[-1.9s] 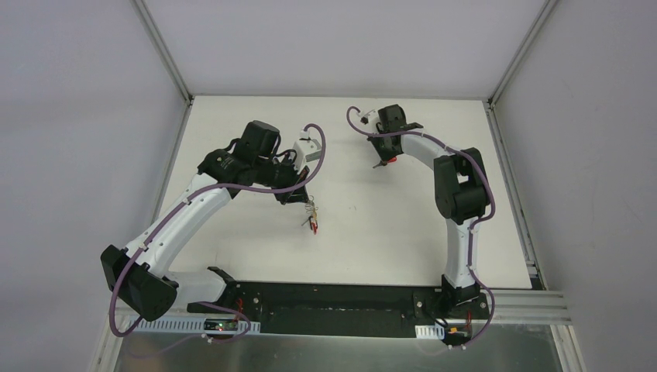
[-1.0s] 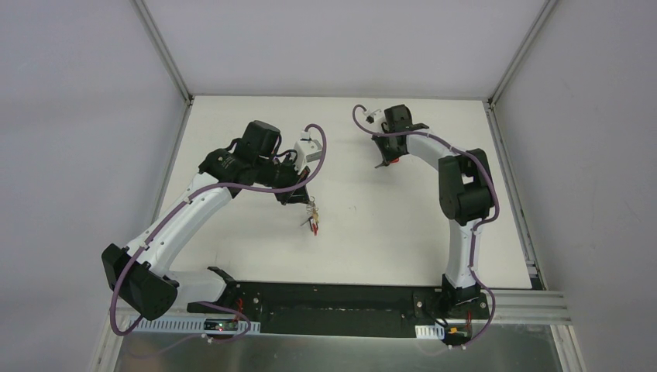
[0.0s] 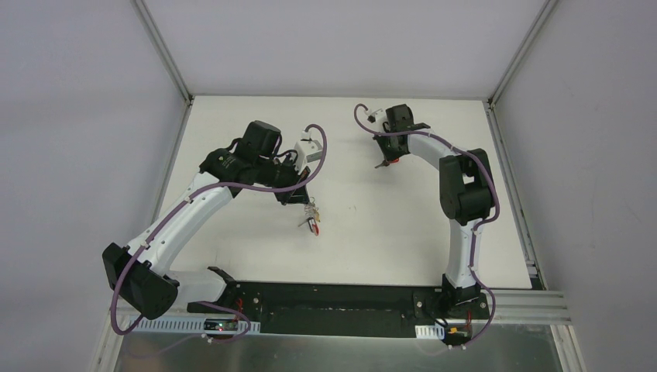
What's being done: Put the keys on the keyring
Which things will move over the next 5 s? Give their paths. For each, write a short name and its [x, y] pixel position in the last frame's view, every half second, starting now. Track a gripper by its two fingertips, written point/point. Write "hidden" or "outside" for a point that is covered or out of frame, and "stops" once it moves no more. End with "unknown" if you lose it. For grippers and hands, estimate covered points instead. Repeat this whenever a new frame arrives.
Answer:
keyring holder with red handle: [313, 216] [313, 217] [313, 217] [313, 217] [313, 214] [318, 208] [323, 202] [329, 201] [333, 209] stops
key with red tag: [388, 162] [388, 162] [388, 162] [388, 162] [384, 149] [374, 161] [360, 175] [348, 186] [340, 196] stops
robot's left gripper: [310, 200]/[310, 200] [310, 200]/[310, 201] [310, 200]/[310, 201] [310, 200]/[310, 201] [310, 198]/[311, 199] [315, 185]/[315, 185] [323, 177]/[323, 178] [328, 184]/[329, 185] [332, 190]/[332, 191] stops
robot's right gripper: [387, 158]/[388, 158] [387, 158]/[388, 158] [387, 158]/[388, 158] [387, 159]/[387, 159] [388, 151]/[388, 151] [378, 150]/[378, 150] [363, 162]/[363, 162] [350, 182]/[350, 182] [341, 190]/[341, 190] stops

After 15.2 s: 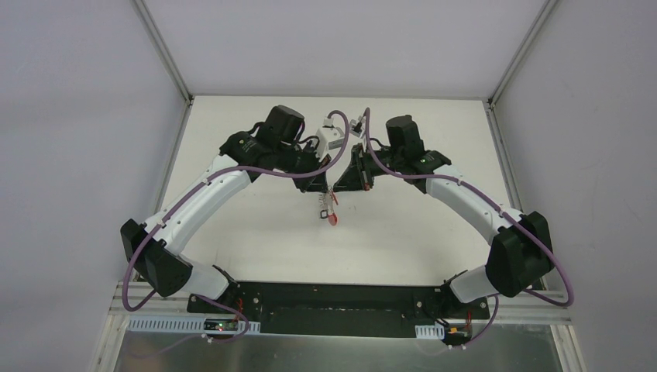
keyring holder with red handle: [328, 207] [328, 205] [324, 209] [326, 211] [335, 211] [341, 211] [342, 210] [340, 207] [339, 201] [337, 208] [334, 211]
key with red tag: [335, 196] [336, 195] [332, 198] [335, 202] [344, 202] [349, 202] [350, 201] [351, 199] [350, 193] [347, 201] [343, 205]

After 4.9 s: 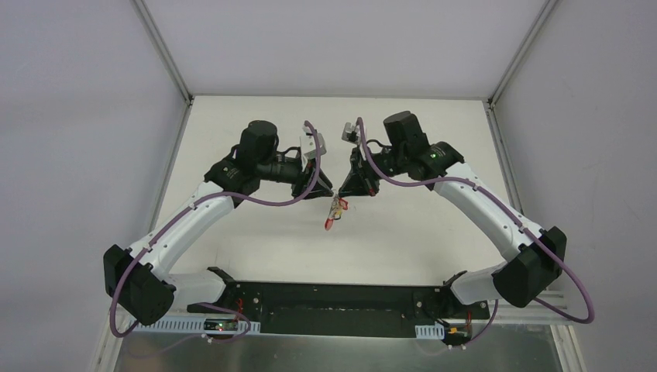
key with red tag: [343, 204] [343, 206] [344, 203] [346, 200] [348, 197] [346, 192] stops
robot's left gripper: [333, 186]/[335, 192] [335, 188]/[335, 192] [336, 192]/[336, 193] [338, 188]/[339, 189] [341, 182]/[341, 183] [340, 176]/[340, 176] stops
robot's right gripper: [339, 194]/[339, 194] [338, 195]/[338, 195] [338, 195]/[338, 195] [338, 193]/[339, 190] [345, 187]/[345, 184] [345, 189]/[346, 185] [346, 185]/[348, 179] [349, 183]/[350, 177] [351, 183]/[352, 177] [343, 183]/[344, 179] [342, 182]/[342, 181]

